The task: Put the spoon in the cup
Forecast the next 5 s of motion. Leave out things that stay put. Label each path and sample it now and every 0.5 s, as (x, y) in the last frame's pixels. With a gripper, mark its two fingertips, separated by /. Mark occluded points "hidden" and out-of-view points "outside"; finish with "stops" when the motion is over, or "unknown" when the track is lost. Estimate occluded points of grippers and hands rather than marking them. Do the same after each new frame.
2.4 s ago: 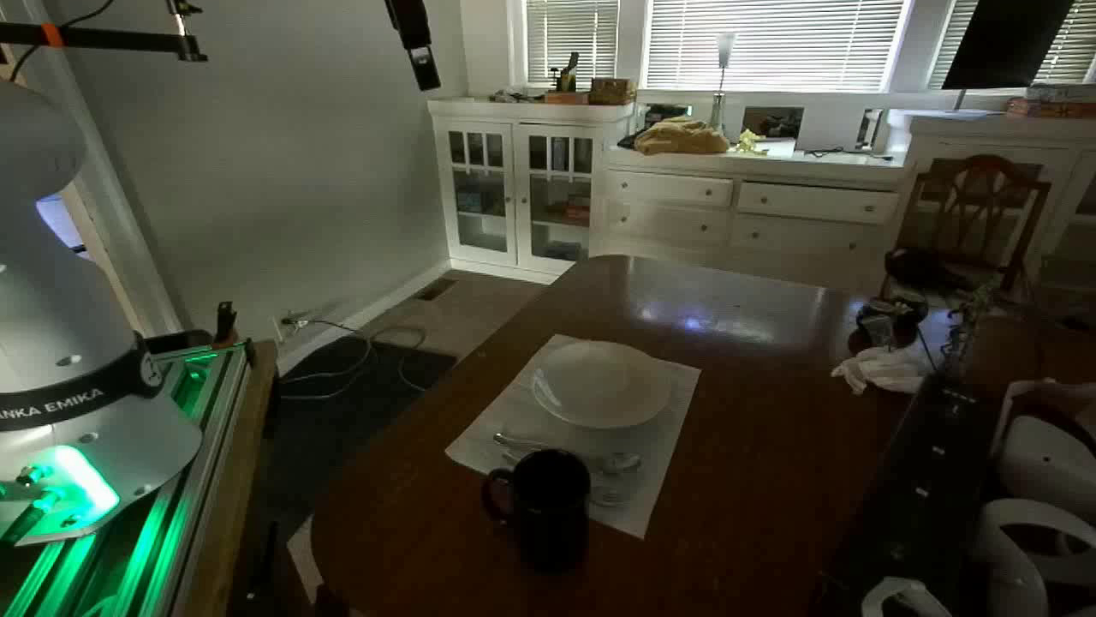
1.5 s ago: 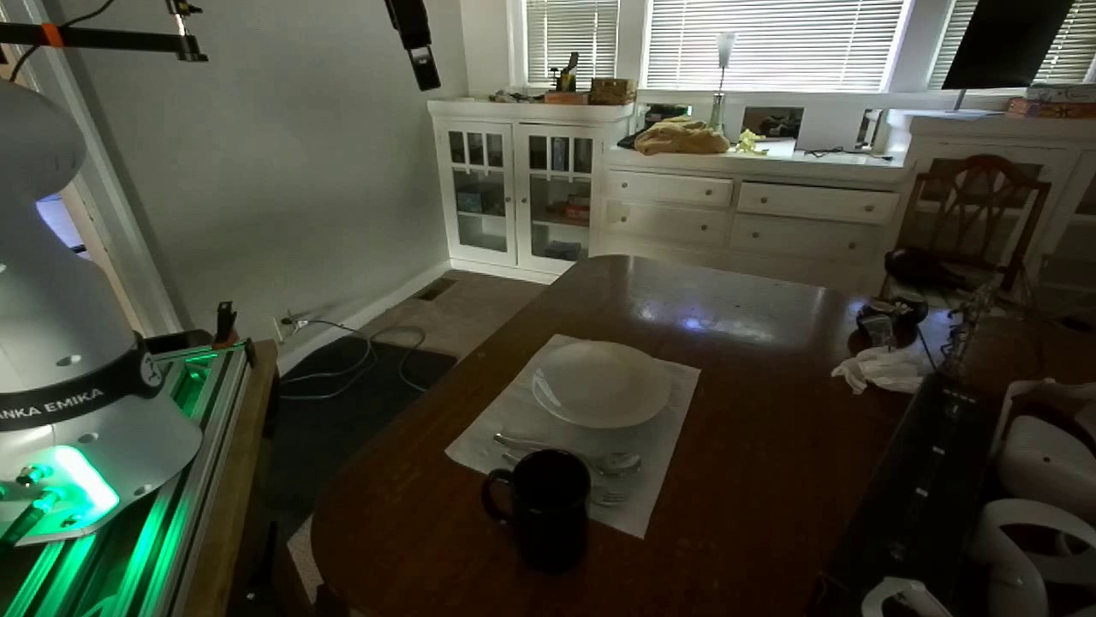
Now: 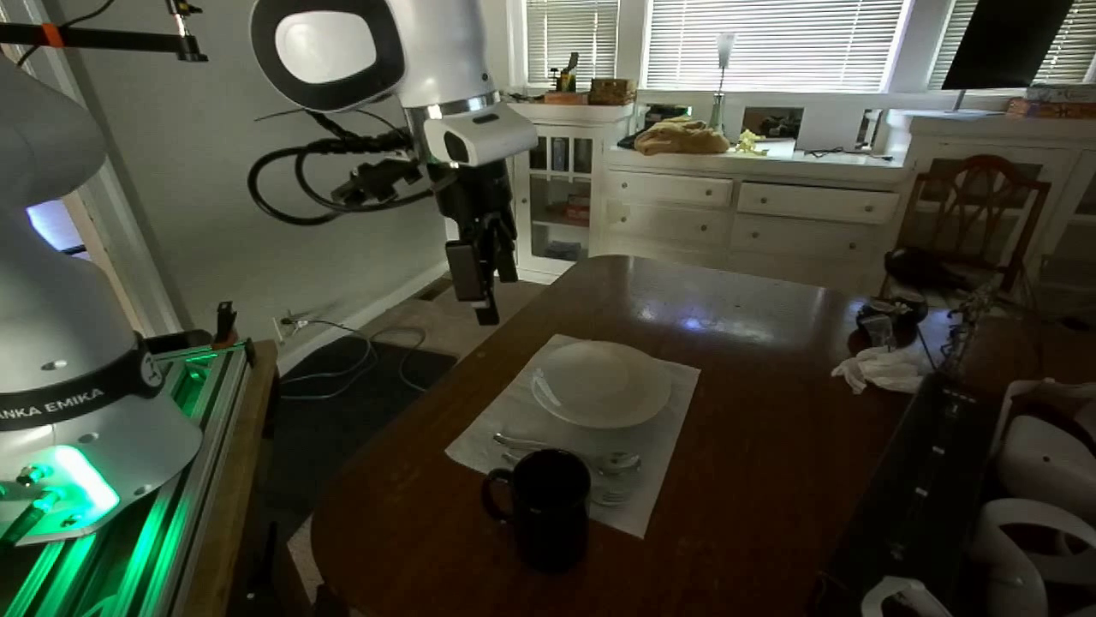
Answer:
gripper: (492, 323)/(509, 285) (489, 382)/(512, 340) (488, 390)/(513, 348) (511, 420)/(537, 373) (534, 447)/(550, 411) (540, 468)/(554, 438) (545, 459)/(556, 430) (547, 456)/(555, 432) (544, 457)/(553, 428) (545, 451)/(553, 427) (540, 448)/(547, 429)

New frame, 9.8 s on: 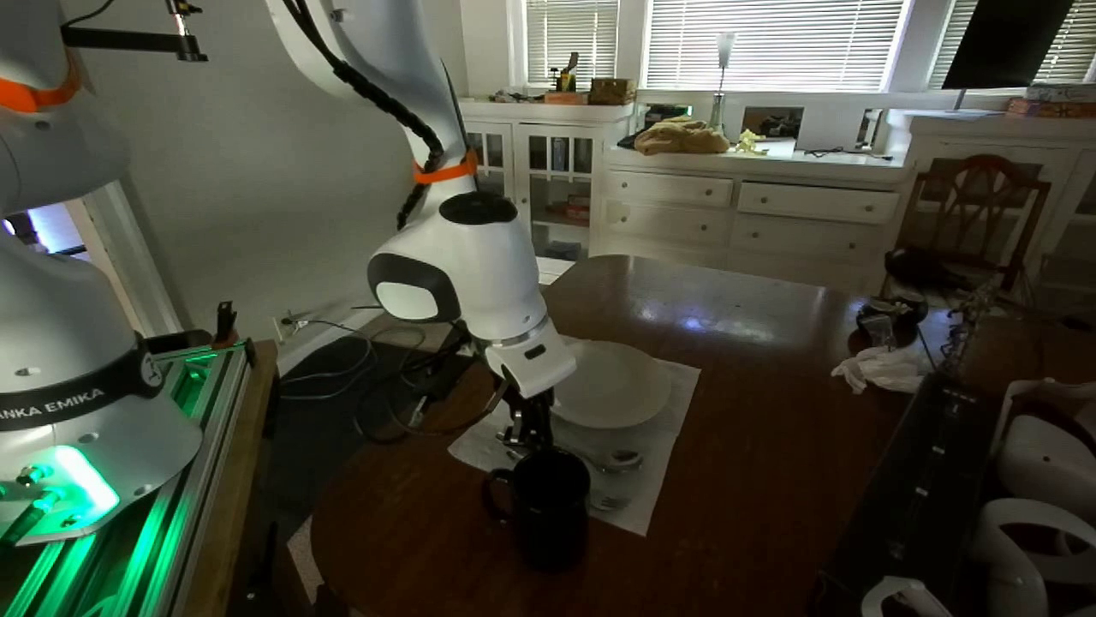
metal spoon: (569, 451) (569, 452) (568, 443) (567, 433) (549, 420) (510, 380) (470, 340) (456, 346) (467, 376) (488, 397) (506, 403)
gripper: (540, 456)/(545, 439) (539, 458)/(544, 443) (540, 458)/(543, 448) (543, 448)/(547, 437) (519, 425)/(524, 414) (490, 373)/(497, 363) (417, 302)/(428, 293) (403, 319)/(415, 310) (427, 353)/(439, 343) (450, 386)/(461, 376) (473, 388)/(484, 376)

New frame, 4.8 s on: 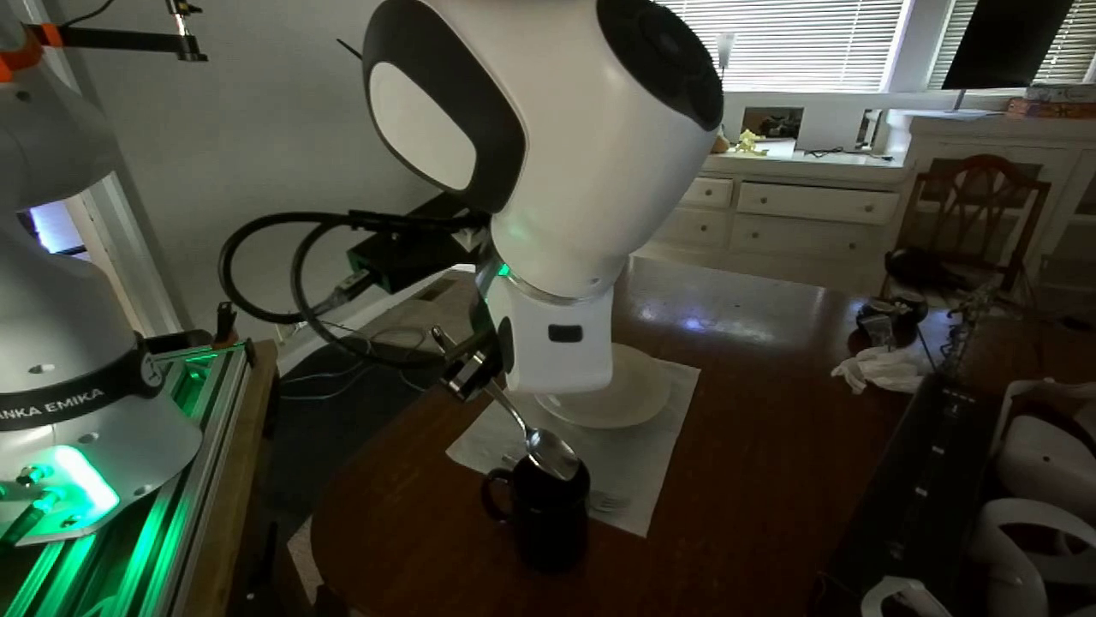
metal spoon: (505, 403) (507, 403) (508, 412) (510, 422) (510, 428) (509, 432) (510, 454) (516, 465) stops
gripper: (471, 388)/(482, 377) (473, 388)/(484, 376) (472, 391)/(482, 379) (474, 404)/(485, 393) (479, 411)/(490, 399) (477, 416)/(488, 405) (479, 436)/(491, 425) (485, 441)/(497, 430) (485, 440)/(497, 430) (487, 443)/(499, 432) (478, 458)/(520, 418)

